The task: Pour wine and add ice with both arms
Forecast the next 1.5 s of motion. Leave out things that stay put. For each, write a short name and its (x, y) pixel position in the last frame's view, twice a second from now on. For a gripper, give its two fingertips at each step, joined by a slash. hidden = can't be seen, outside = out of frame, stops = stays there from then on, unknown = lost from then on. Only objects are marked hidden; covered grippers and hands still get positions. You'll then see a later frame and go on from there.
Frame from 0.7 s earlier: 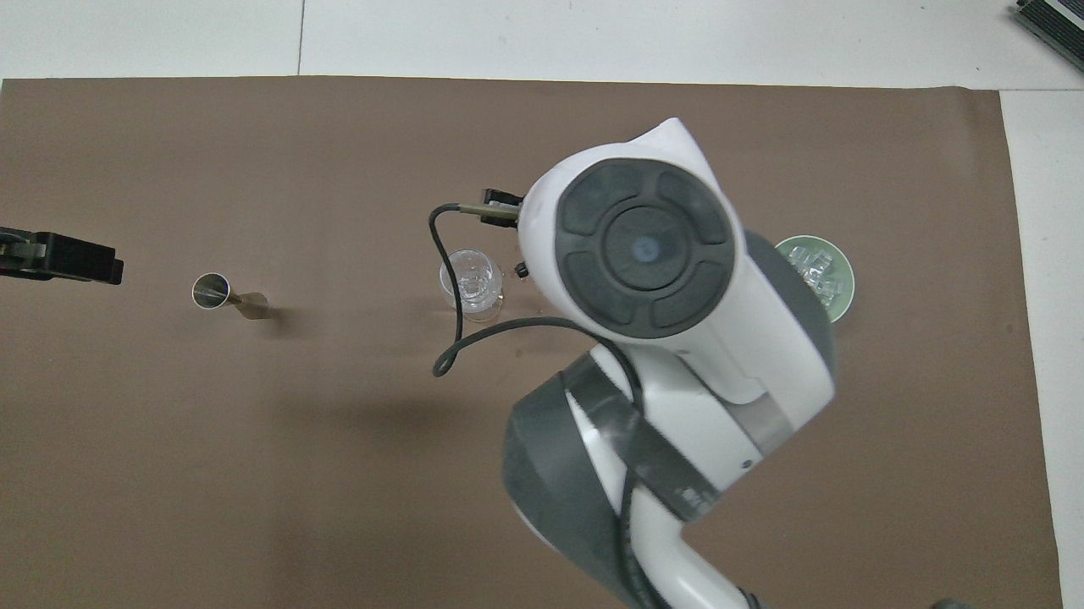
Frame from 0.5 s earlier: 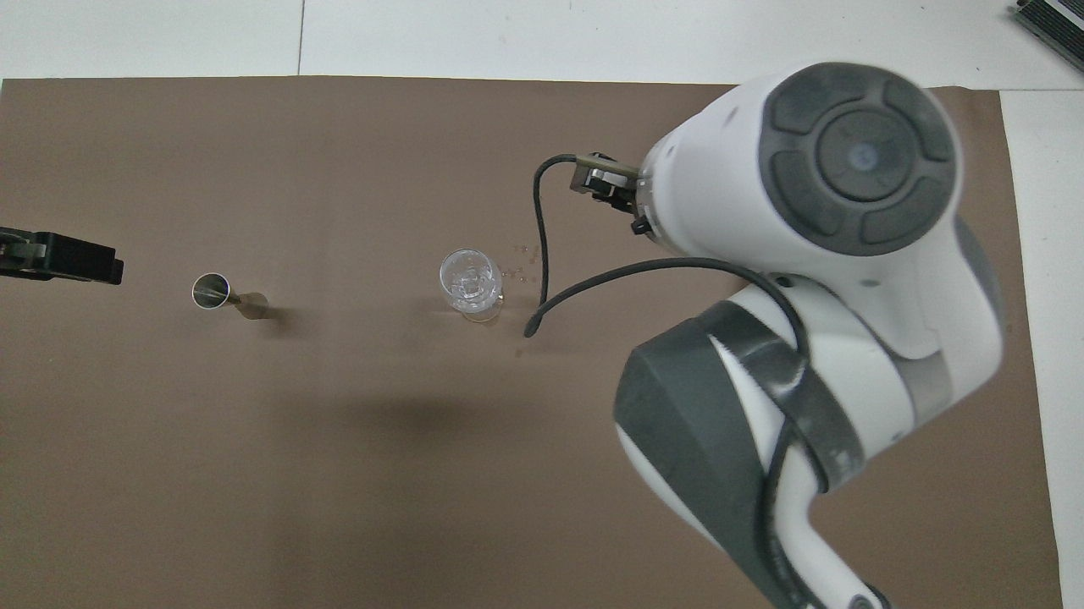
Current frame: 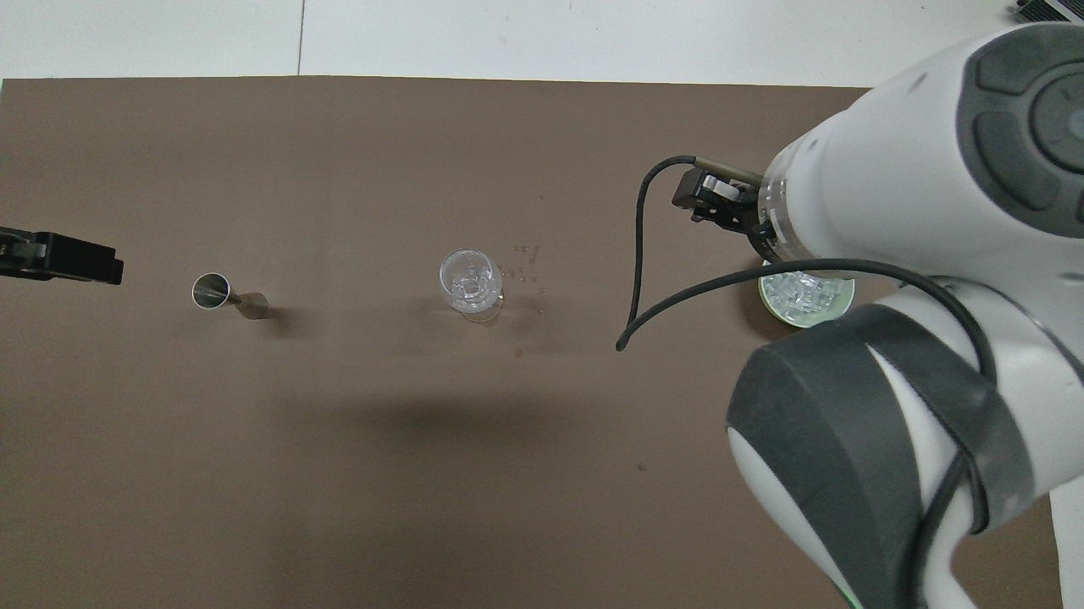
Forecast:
robot's right gripper: (790, 250)/(702, 211) (948, 282)/(847, 247) outside/(975, 295) (1081, 326)/(971, 301)

